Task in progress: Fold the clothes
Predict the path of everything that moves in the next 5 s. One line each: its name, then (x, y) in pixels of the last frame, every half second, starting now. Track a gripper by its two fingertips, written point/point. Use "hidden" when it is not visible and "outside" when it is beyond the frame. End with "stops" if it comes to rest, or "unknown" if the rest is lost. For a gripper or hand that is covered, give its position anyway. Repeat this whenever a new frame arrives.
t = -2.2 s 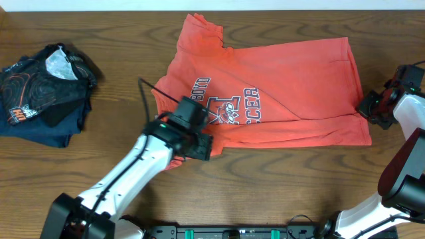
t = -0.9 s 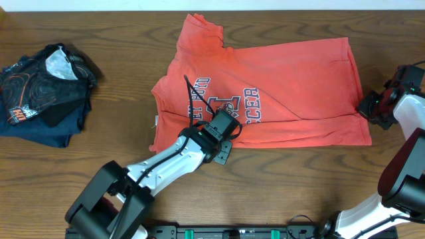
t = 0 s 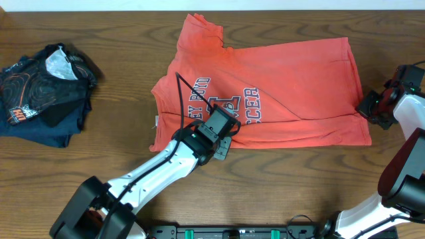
robot's left gripper: (217, 139)/(217, 139) (212, 116)/(213, 116) (211, 114)/(212, 114) (210, 113)/(211, 113) (205, 112)/(215, 114) (192, 119)/(210, 123) (201, 130)/(218, 135) (212, 139)/(228, 144) (215, 132)/(220, 133) (216, 123)/(216, 123) (200, 99)/(210, 101)
robot's right gripper: (364, 113)/(364, 113) (366, 108)/(366, 108) (367, 103)/(367, 103) (367, 96)/(367, 96) (357, 93)/(368, 101) (353, 112)/(359, 117) (349, 120)/(355, 125) stops

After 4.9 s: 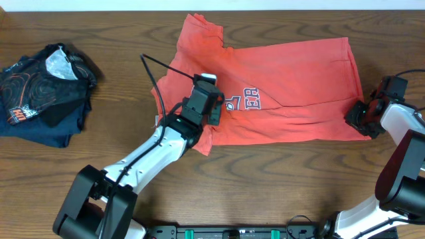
red soccer t-shirt: (256, 93) (256, 93) (256, 93) (256, 93) (257, 92) (257, 92) (257, 92) (258, 95) (259, 110) (260, 128) (262, 131)
robot's left gripper: (205, 100)/(211, 101) (174, 119)/(191, 121) (168, 127)/(184, 126) (173, 134)/(182, 132) (174, 123)/(174, 123) (156, 104)/(170, 97) (178, 109)/(183, 108) (173, 126)/(179, 125) (165, 154)/(171, 152) (159, 176)/(165, 174) (152, 147)/(171, 142)
robot's right gripper: (349, 120)/(355, 125) (349, 120)/(355, 125) (349, 120)/(355, 125) (349, 120)/(355, 125) (349, 120)/(355, 125) (349, 120)/(355, 125) (349, 120)/(355, 125) (349, 121)/(355, 126) (357, 146)/(359, 148) (365, 168)/(365, 169) (370, 154)/(374, 159)

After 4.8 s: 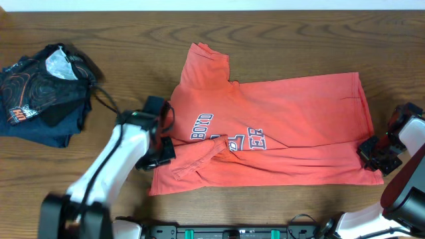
robot's left gripper: (157, 164)/(164, 162) (152, 127)/(176, 124) (163, 72)/(185, 72) (173, 66)/(191, 66) (188, 72)/(190, 72) (194, 72)/(194, 72) (197, 73)/(198, 72) (196, 74)/(197, 74) (196, 75)/(196, 75) (196, 77)/(196, 77) (188, 79)/(189, 79)
robot's right gripper: (365, 167)/(366, 168) (381, 107)/(394, 121) (369, 106)/(383, 118) (368, 109)/(381, 120) (371, 111)/(379, 119) (351, 88)/(368, 97) (348, 68)/(367, 75) (346, 71)/(363, 77) (352, 74)/(354, 75) (354, 77)/(354, 77) (373, 80)/(373, 80)

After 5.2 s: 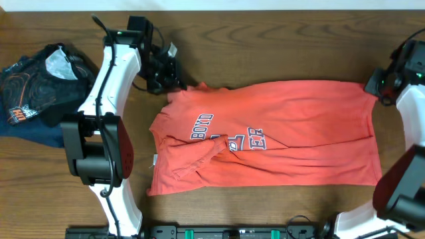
red soccer t-shirt: (265, 136) (262, 152) (262, 155) (262, 157) (263, 158) stops
robot's left gripper: (185, 89)/(185, 89) (170, 116)/(171, 116) (168, 135)/(169, 135) (170, 150)/(171, 150) (172, 162)/(172, 162) (164, 166)/(164, 165) (163, 163)/(164, 163) (162, 166)/(164, 166) (162, 141)/(168, 140) (186, 125)/(197, 123) (190, 128)/(202, 126)
robot's right gripper: (377, 87)/(377, 87) (376, 123)/(376, 123) (384, 133)/(384, 133) (382, 140)/(382, 140) (382, 154)/(382, 154) (381, 169)/(381, 169) (381, 165)/(383, 167) (370, 154)/(373, 157) (355, 158)/(359, 161) stops

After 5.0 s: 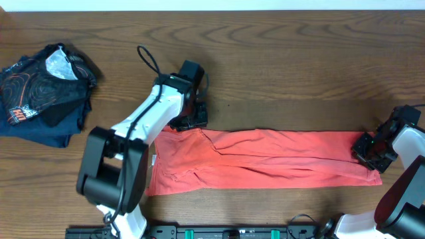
robot's left gripper: (190, 128)/(202, 126) (195, 130)/(196, 130) (210, 129)/(210, 129) (228, 159)/(229, 160) (243, 155)/(244, 155) (233, 155)/(242, 157) (198, 145)/(203, 145) (171, 166)/(176, 165) (169, 167)/(174, 165) (167, 158)/(174, 155) (166, 163)/(173, 160)
robot's right gripper: (354, 157)/(359, 162) (354, 157)/(359, 162) (354, 157)/(359, 162) (354, 157)/(359, 162) (354, 157)/(359, 162) (354, 157)/(359, 162) (354, 157)/(359, 162) (354, 157)/(359, 162) (354, 157)/(359, 162) (354, 156)/(360, 162) (355, 145)/(373, 156)

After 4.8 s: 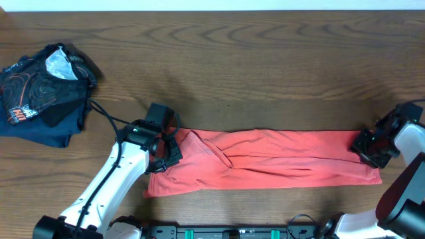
red soccer t-shirt: (261, 160) (261, 160) (261, 160) (262, 160) (266, 159) (270, 159) (271, 157) (269, 146) (266, 132) (262, 129) (259, 129)
robot's left gripper: (166, 163)/(173, 160) (168, 165)/(175, 162) (169, 165)/(176, 163) (169, 166)/(176, 163) (169, 165)/(176, 162) (175, 157)/(182, 155) (180, 159)/(187, 157) (183, 130)/(189, 127) (175, 120)/(181, 117) (164, 125)/(171, 122) (163, 138)/(169, 135)
robot's right gripper: (349, 149)/(361, 159) (362, 147)/(383, 155) (354, 162)/(375, 168) (356, 160)/(377, 166) (364, 156)/(384, 161) (367, 154)/(377, 157) (371, 154)/(375, 155) (370, 141)/(374, 142) (368, 130)/(370, 130) (372, 129)/(372, 129) (342, 108)/(342, 108)

